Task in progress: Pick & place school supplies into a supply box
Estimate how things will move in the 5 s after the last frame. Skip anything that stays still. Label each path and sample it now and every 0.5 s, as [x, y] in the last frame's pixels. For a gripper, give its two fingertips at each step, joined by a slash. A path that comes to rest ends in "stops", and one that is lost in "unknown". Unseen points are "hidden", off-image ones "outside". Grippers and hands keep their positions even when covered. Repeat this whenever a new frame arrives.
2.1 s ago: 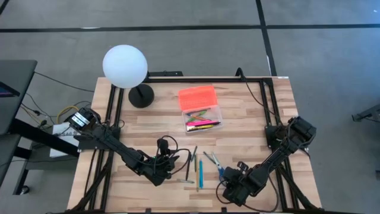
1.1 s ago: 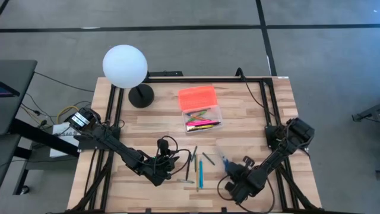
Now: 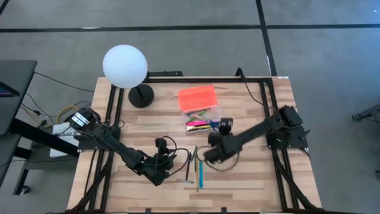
blue-handled scissors: [207, 121] [202, 114] stops
robot's left gripper: [176, 150]/[177, 155] [174, 149]/[174, 154] [172, 151]/[173, 155] [172, 151]/[173, 155] [172, 151]/[173, 155] [172, 151]/[173, 156] [178, 166]/[178, 170] [183, 176]/[182, 181] [184, 178]/[183, 183] [183, 179]/[182, 183] [180, 181]/[180, 181]
robot's right gripper: [222, 128]/[222, 126] [217, 118]/[216, 116] [213, 118]/[212, 116] [214, 118]/[213, 116] [216, 120]/[215, 115] [215, 125]/[215, 118] [221, 145]/[221, 138] [226, 160]/[227, 153] stops

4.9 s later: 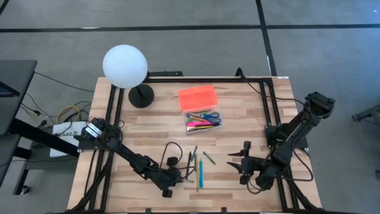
gray-green crayon: [186, 181] [186, 181] hidden hidden hidden hidden hidden hidden hidden hidden [195, 118]
robot's left gripper: [181, 180]/[181, 182] [176, 182]/[175, 182] [171, 182]/[171, 183] [172, 181]/[172, 182] [174, 179]/[174, 179] [179, 163]/[179, 163] [193, 130]/[193, 130] [194, 116]/[194, 116] [194, 114]/[194, 116] [193, 124]/[193, 127] [185, 149]/[185, 152]
robot's right gripper: [227, 162]/[228, 155] [227, 162]/[228, 155] [226, 163]/[227, 157] [226, 163]/[227, 157] [226, 163]/[227, 157] [226, 163]/[227, 157] [226, 163]/[227, 157] [226, 163]/[227, 157] [226, 163]/[227, 157] [223, 159]/[224, 154] [216, 157]/[217, 151]

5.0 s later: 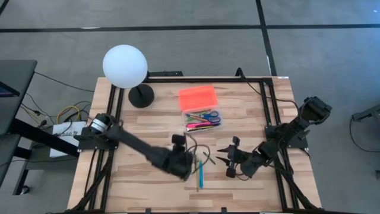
robot's left gripper: [185, 149]/[185, 152] [175, 154]/[176, 157] [176, 157]/[177, 160] [194, 188]/[193, 191] [177, 147]/[179, 150] [173, 142]/[174, 144] stops
robot's right gripper: [216, 157]/[217, 151] [209, 159]/[210, 154] [205, 157]/[207, 152] [207, 158]/[208, 153] [207, 158]/[209, 153] [205, 159]/[207, 155] [212, 157]/[212, 155] [216, 156]/[216, 156] [215, 155]/[215, 155] [215, 148]/[215, 148] [207, 119]/[207, 119]

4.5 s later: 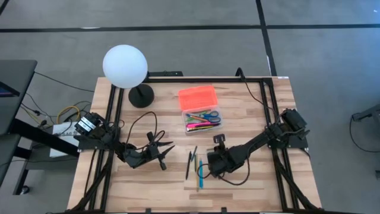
robot's left gripper: [173, 142]/[175, 145] [173, 142]/[175, 145] [173, 142]/[175, 145] [173, 142]/[175, 145] [173, 143]/[175, 145] [174, 145]/[175, 148] [189, 159]/[189, 162] [192, 161]/[193, 164] [189, 162]/[190, 165] [187, 158]/[190, 164] [187, 159]/[190, 165]
robot's right gripper: [215, 148]/[215, 148] [207, 119]/[207, 119] [201, 118]/[201, 117] [201, 117]/[201, 115] [202, 122]/[202, 118] [211, 125]/[212, 120] [225, 138]/[226, 133] [226, 145]/[226, 140] [223, 149]/[223, 144] stops

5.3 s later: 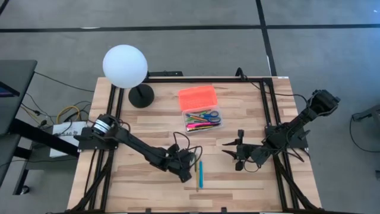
black pen: hidden hidden hidden hidden [180, 156] [180, 155] hidden hidden hidden hidden [199, 120]
robot's left gripper: [188, 160]/[191, 166] [181, 156]/[184, 162] [175, 154]/[178, 160] [174, 155]/[176, 162] [174, 153]/[175, 159] [174, 153]/[174, 155] [174, 154]/[174, 155] [173, 151]/[173, 152] [178, 134]/[178, 135] [197, 115]/[198, 116] [198, 115]/[199, 116]

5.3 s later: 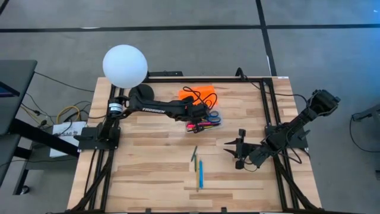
light blue marker: [201, 174] [201, 174] [201, 174] [201, 174] [201, 174] [201, 174] [203, 170] [213, 153] [215, 144] hidden hidden
dark green crayon: [194, 153] [194, 153] [194, 153] [194, 153] [194, 153] [194, 153] [194, 153] [191, 153] [185, 149] [181, 147] [178, 145]
dark olive crayon: [195, 163] [195, 163] [195, 163] [195, 163] [195, 163] [195, 163] [195, 163] [191, 163] [184, 163] [181, 163] [179, 163]
robot's left gripper: [198, 113]/[199, 116] [201, 130]/[201, 135] [185, 134]/[185, 139] [171, 141]/[172, 146] [166, 144]/[167, 149] [166, 145]/[167, 150] [166, 145]/[167, 150] [166, 146]/[167, 151] [166, 146]/[167, 151] [165, 144]/[166, 149] [162, 140]/[164, 145]
robot's right gripper: [224, 149]/[224, 144] [223, 155]/[222, 150] [221, 160]/[220, 155] [208, 173]/[207, 168] [196, 176]/[194, 172] [198, 173]/[196, 169] [199, 171]/[197, 167] [206, 170]/[205, 166] [213, 147]/[214, 142] [211, 141]/[213, 138] [213, 141]/[215, 138]

